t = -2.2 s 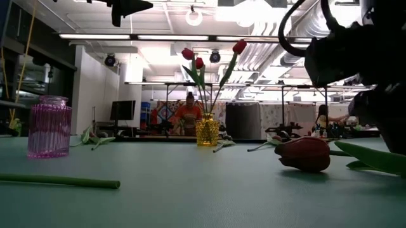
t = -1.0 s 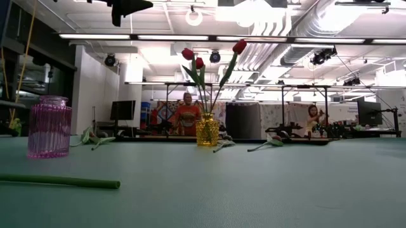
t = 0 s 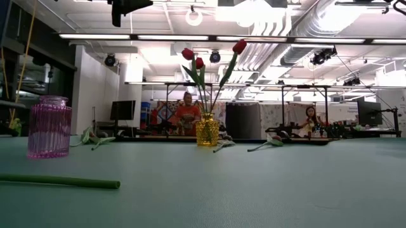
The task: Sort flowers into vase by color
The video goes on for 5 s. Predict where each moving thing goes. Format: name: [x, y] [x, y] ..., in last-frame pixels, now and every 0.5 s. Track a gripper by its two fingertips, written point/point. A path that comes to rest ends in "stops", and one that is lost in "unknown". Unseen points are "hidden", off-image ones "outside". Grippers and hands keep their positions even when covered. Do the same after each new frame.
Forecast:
robot's left gripper: [153, 1]/outside [153, 2]/outside [153, 2]/outside [153, 2]/outside [153, 3]/outside [153, 3]/outside [152, 3]/outside [152, 4]/outside [151, 5]/outside [110, 56]/[119, 52] [75, 116]/[87, 118]
robot's right gripper: outside outside outside outside outside outside outside outside outside outside [293, 6]/[309, 23]

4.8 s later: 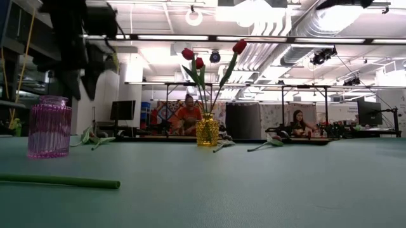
white tulip with green leaves: [88, 137] [88, 137] [88, 137] [88, 126] [123, 77] [159, 29] hidden hidden hidden hidden hidden
white tulip with green leaves: [107, 140] [107, 140] [107, 140] [116, 139] [114, 140] stops
robot's left gripper: [79, 99]/[91, 100] [80, 127]/[93, 129] [76, 139]/[89, 141] [86, 128]/[86, 128] [110, 64]/[110, 63] outside outside outside outside outside outside
robot's right gripper: outside/[314, 10] [286, 17]/[302, 32] [287, 19]/[303, 33] [287, 20]/[304, 34] [287, 20]/[304, 34] outside/[285, 12] outside outside [336, 8]/[344, 30] [363, 38]/[383, 51] [395, 66]/outside

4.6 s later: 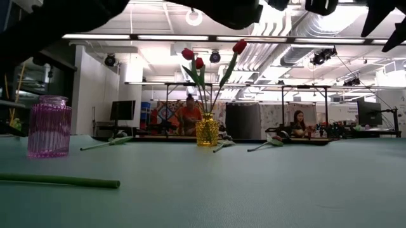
robot's right gripper: [363, 38]/[384, 51] [403, 73]/outside outside outside outside outside outside outside outside outside outside

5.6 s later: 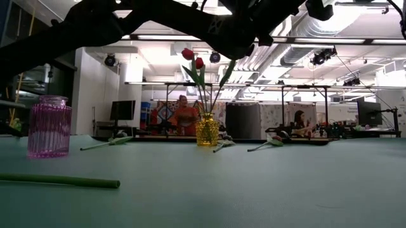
red tulip with green leaves: hidden hidden [395, 14] [394, 13] [391, 11] [391, 13] hidden hidden hidden hidden [377, 16]

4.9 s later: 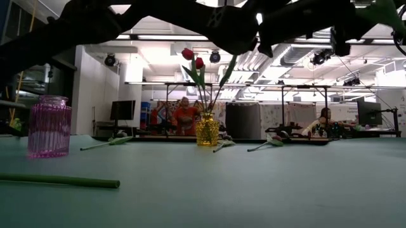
red tulip with green leaves: [381, 15] [363, 20] [354, 21] [349, 26] [349, 21] stops
robot's left gripper: outside outside outside [268, 6]/outside [247, 37]/[255, 22] [183, 44]/[191, 34] [166, 54]/[171, 43] [157, 61]/[163, 52] [157, 72]/[163, 63] [154, 74]/[160, 65] [154, 74]/[160, 65]
robot's right gripper: outside outside outside outside outside [321, 9]/[321, 9] [252, 55]/[252, 55] [258, 93]/[258, 93] [257, 111]/[257, 111] [264, 122]/[274, 123] [247, 115]/[262, 118]

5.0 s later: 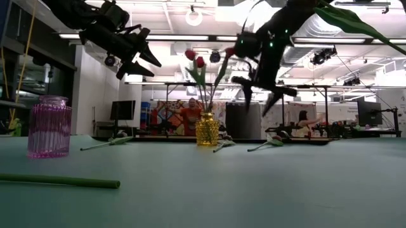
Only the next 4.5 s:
red tulip with green leaves: [268, 142] [268, 142] [268, 142] [268, 142] [268, 142] [268, 142] [270, 137] [282, 99] [309, 37] hidden
robot's left gripper: [154, 74]/[160, 65] [154, 73]/[160, 65] [154, 73]/[160, 65] [155, 70]/[162, 62] [157, 68]/[163, 59] [157, 66]/[163, 58] [157, 66]/[163, 57] [159, 62]/[164, 53] [174, 43]/[177, 30] [191, 14]/outside
robot's right gripper: [247, 115]/[262, 118] [239, 73]/[251, 83] [278, 105]/[290, 108] [320, 125]/[330, 124] [289, 135]/[306, 136] [262, 136]/[275, 142] [271, 147]/[280, 149] [279, 102]/[279, 102] [320, 35]/[320, 35] [329, 4]/[329, 4]

